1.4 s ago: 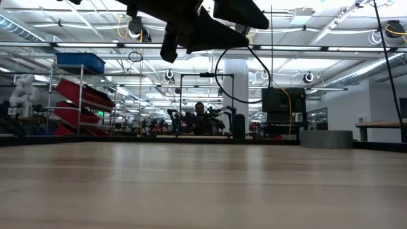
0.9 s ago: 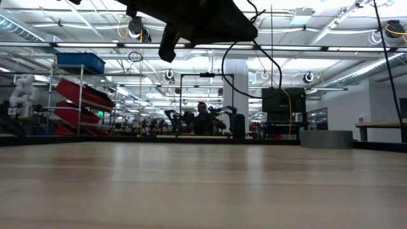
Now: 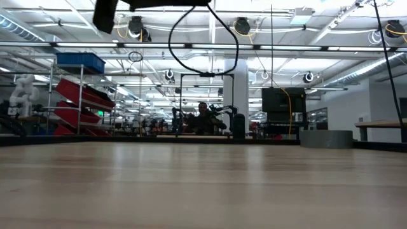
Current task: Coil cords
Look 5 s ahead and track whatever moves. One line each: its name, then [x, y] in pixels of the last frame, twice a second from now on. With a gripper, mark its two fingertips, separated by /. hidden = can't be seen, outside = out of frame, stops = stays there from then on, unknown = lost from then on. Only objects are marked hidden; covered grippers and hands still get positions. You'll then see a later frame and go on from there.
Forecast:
black cord: [203, 39] [193, 27] [182, 15] [180, 14] [183, 21] [186, 27] hidden hidden [273, 92] [266, 88] [264, 85]
robot's left gripper: [208, 6]/[208, 5] outside outside outside outside outside outside outside outside outside [247, 16]/[252, 11]

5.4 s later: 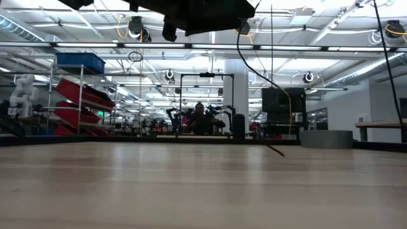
black cord: [264, 83] [270, 83] [275, 83] [262, 88] [224, 79] [180, 66] [157, 57] [146, 45] [135, 33] [127, 14] [158, 7]
black cord spool: hidden hidden hidden hidden hidden hidden hidden hidden hidden [221, 2] [211, 3]
robot's left gripper: [241, 28]/[251, 21] [243, 41]/[253, 36] [249, 39]/[259, 32] [242, 57]/[243, 57] [200, 50]/[200, 50] [180, 25]/[180, 25] [164, 10]/[164, 10] outside outside outside outside
robot's right gripper: outside outside outside outside outside outside outside outside outside outside [230, 9]/[230, 9]

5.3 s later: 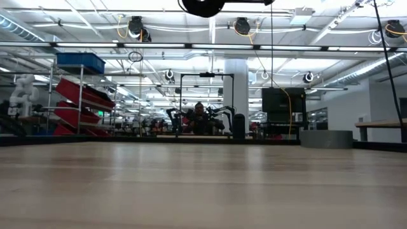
black cord spool: [203, 4] [200, 7] [198, 6] [198, 7] [198, 7] [199, 9] [199, 11] [200, 11] [199, 9] stops
robot's right gripper: [221, 3]/[221, 3] [220, 11]/[220, 11] [218, 9]/[218, 9] [218, 11]/[218, 11] [219, 15]/[219, 15] [217, 9]/[217, 9] [217, 10]/[217, 10] [217, 10]/[217, 10] [217, 6]/[217, 6] [218, 7]/[218, 7] [218, 0]/[218, 0]

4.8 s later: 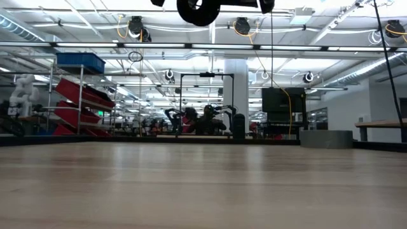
robot's right gripper: [217, 3]/[217, 3] outside outside outside outside outside outside outside stops

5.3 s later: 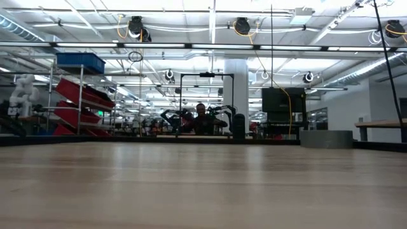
black cord: hidden hidden hidden hidden hidden [273, 24] [263, 27] [256, 31] [257, 22] [256, 13] [223, 27]
robot's left gripper: outside outside outside outside [223, 7]/[223, 7] [238, 22]/[238, 22] [233, 18]/[233, 18] [233, 26]/[233, 26] [230, 15]/[231, 14] [223, 4]/[224, 4] outside

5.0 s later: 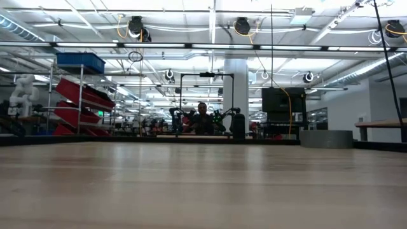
black cord: [223, 27] [266, 37] [268, 45] [238, 50] [243, 48] [229, 50] [241, 52] [230, 57] [254, 66] [247, 71] [237, 76]

